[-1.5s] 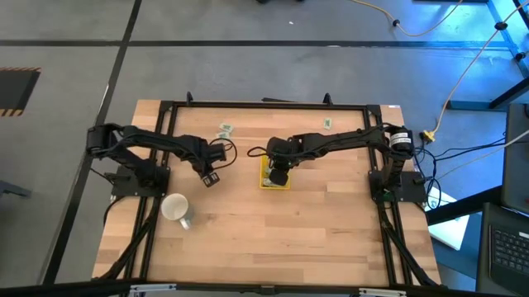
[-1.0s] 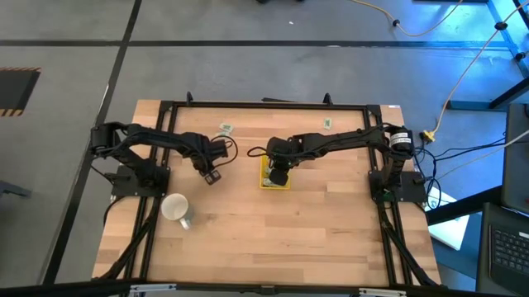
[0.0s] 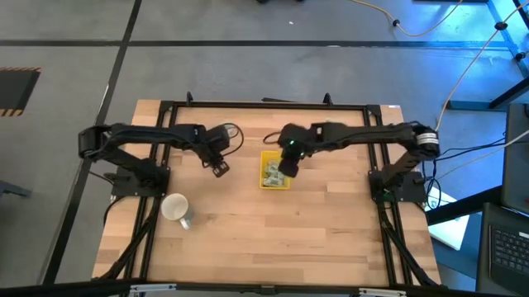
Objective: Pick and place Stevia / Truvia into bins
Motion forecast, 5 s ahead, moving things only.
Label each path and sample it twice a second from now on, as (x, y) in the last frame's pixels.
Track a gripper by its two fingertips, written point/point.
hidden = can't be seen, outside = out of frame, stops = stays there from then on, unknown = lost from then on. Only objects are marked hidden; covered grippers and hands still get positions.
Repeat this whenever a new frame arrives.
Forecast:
robot's left gripper: (222, 164)/(222, 164) (260, 162)/(260, 162) (273, 169)/(273, 169) (274, 159)/(274, 161) (274, 151)/(274, 153) stops
robot's right gripper: (282, 158)/(284, 154) (303, 134)/(306, 131) (312, 126)/(315, 123) (320, 129)/(323, 127) (323, 126)/(326, 124) (323, 122)/(327, 121) (323, 126)/(327, 125) (323, 126)/(329, 122) (324, 130)/(329, 128) (327, 133)/(331, 131) (329, 132)/(329, 131)

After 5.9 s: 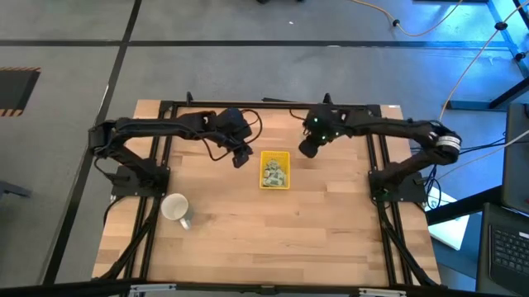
robot's left gripper: (252, 150)/(253, 153) (240, 143)/(241, 146) (238, 144)/(240, 146) (237, 143)/(238, 145) (223, 137)/(225, 140) (222, 136)/(226, 139) (221, 139)/(224, 141) (223, 140)/(224, 140) (254, 148)/(254, 148) (266, 166)/(266, 166) (269, 169)/(269, 169)
robot's right gripper: (305, 144)/(305, 144) (282, 164)/(282, 164) (277, 172)/(277, 172) (279, 173)/(280, 170) (286, 151)/(287, 147) (290, 150)/(292, 146) (290, 150)/(292, 146) (290, 150)/(292, 146) (288, 146)/(290, 142) (287, 142)/(289, 138) (287, 142)/(289, 138)

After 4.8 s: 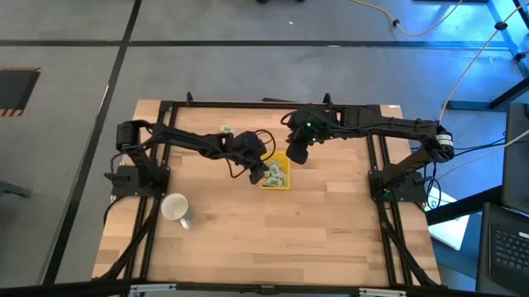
green and white sweetener packet: (226, 130) (226, 130) hidden hidden hidden hidden hidden hidden hidden (271, 164) (273, 165)
robot's left gripper: (269, 169)/(269, 169) (268, 166)/(269, 168) (254, 143)/(255, 145) (229, 132)/(232, 134) (227, 131)/(231, 133) (226, 135)/(229, 137) (228, 136)/(228, 136) (237, 136)/(237, 136) (269, 153)/(269, 153) (271, 170)/(271, 170) (270, 167)/(271, 169)

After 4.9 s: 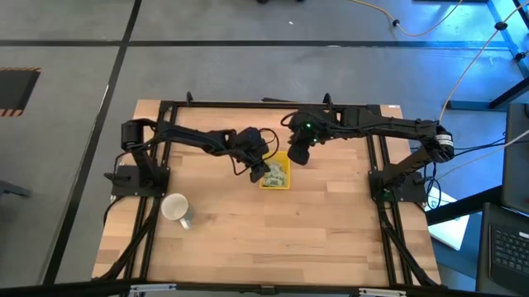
robot's left gripper: (270, 169)/(270, 170) (262, 149)/(262, 151) (230, 129)/(231, 132) (207, 132)/(208, 135) (198, 133)/(199, 136) (200, 135)/(201, 137) stops
robot's right gripper: (289, 143)/(291, 139) (298, 141)/(300, 136) (312, 149)/(314, 145) (326, 151)/(327, 147) (337, 151)/(337, 147) (347, 148)/(347, 144) (347, 148)/(347, 144) (347, 148)/(347, 144) (347, 148)/(347, 144) (346, 149)/(346, 145) (338, 151)/(339, 148)

